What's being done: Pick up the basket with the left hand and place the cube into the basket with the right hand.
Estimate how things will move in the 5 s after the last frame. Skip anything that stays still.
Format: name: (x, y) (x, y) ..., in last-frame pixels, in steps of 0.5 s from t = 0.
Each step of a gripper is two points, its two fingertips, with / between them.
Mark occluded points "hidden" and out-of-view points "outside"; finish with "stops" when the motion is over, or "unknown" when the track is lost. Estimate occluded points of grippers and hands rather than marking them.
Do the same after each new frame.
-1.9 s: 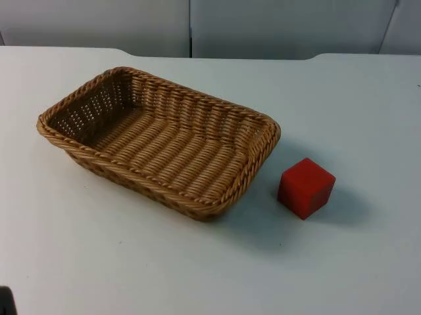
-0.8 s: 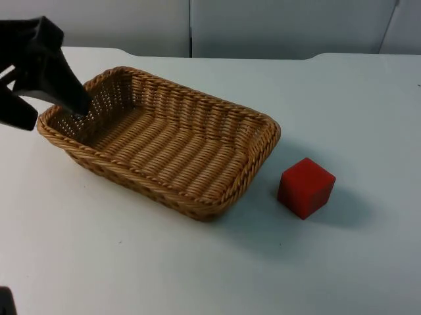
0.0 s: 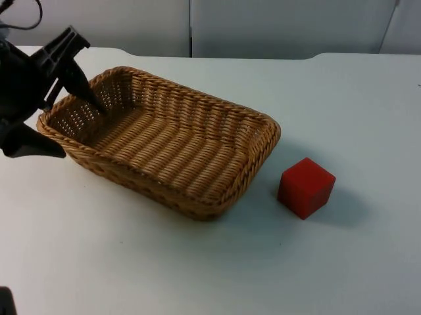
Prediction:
brown wicker basket: (162, 142) (162, 142) (182, 142) (196, 118) (200, 89) (203, 83) (208, 86) (210, 87) (210, 87) (207, 84) (203, 80)
left gripper: (106, 113)/(65, 156) (111, 138)/(71, 177) (112, 129)/(95, 149) (119, 102)/(111, 115) (121, 73)/(113, 87) (122, 68)/(113, 82) (125, 70)/(115, 84) (126, 71)/(116, 85) (126, 71)/(116, 85) (125, 69)/(115, 83) (123, 67)/(114, 81)

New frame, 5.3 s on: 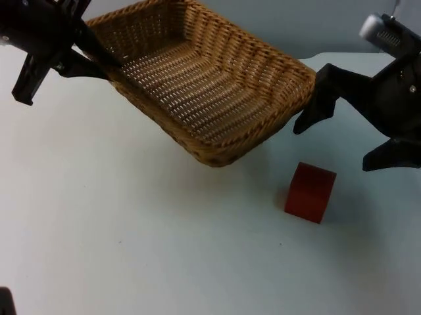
brown wicker basket: (201, 78) (203, 81) (209, 85) (209, 85) (209, 84) (209, 85) (209, 86) (209, 86) (208, 87) (206, 90) (194, 87)
red cube: (310, 193) (310, 193) (310, 193) (314, 194) (328, 183) (385, 103) (325, 36) (240, 31) (222, 85) (217, 102) (206, 104)
right gripper: (295, 132)/(364, 169) (294, 143)/(362, 185) (294, 162)/(362, 203) (286, 190)/(346, 222) (305, 179)/(343, 198) (361, 100)/(403, 122) (305, 39)/(345, 43) (224, 35)/(264, 31) (206, 87)/(247, 78) outside outside

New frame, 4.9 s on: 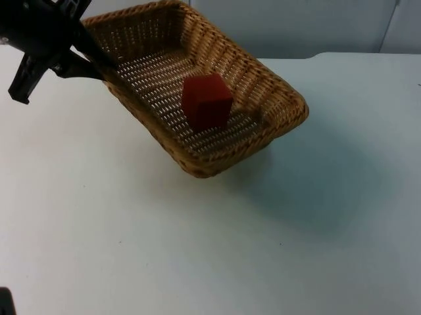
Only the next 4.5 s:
brown wicker basket: (195, 86) (192, 91) (205, 154) (215, 160) (224, 166) stops
red cube: (207, 102) (203, 111) (210, 172) (221, 177) (231, 181) stops
left gripper: (116, 67)/(107, 81) (114, 69)/(106, 82) (132, 114)/(123, 123) (130, 98)/(112, 114) (128, 83)/(100, 104) outside outside outside outside outside

